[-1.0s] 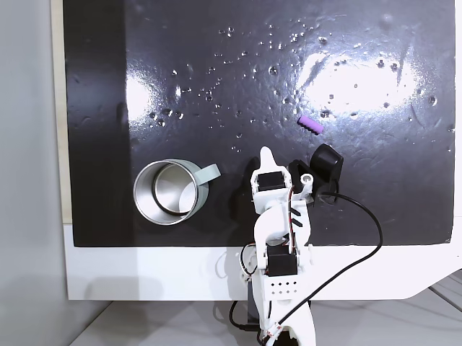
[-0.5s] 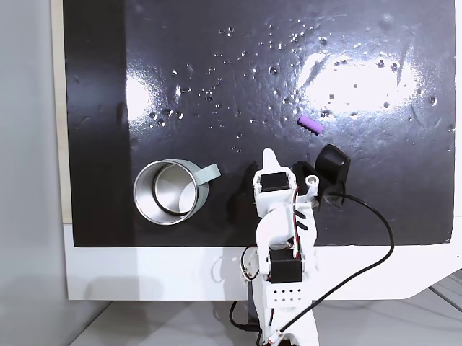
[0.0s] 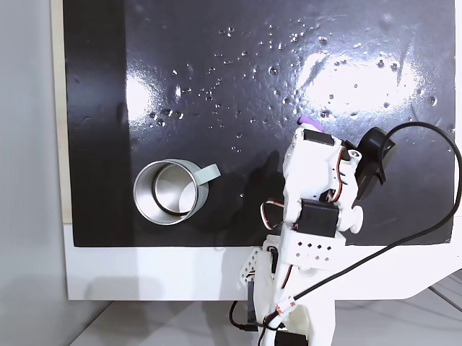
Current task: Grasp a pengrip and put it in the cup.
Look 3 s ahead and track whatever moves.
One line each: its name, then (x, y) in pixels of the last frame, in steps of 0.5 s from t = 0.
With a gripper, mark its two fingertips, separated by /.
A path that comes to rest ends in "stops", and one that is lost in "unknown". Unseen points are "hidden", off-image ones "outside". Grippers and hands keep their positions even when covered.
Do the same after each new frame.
gripper: (307, 129)/(307, 128) (310, 125)/(319, 105) (308, 139)/(317, 120) (309, 135)/(309, 134) (257, 123)/(257, 122) (171, 164)/(170, 163) (170, 187)/(169, 186)

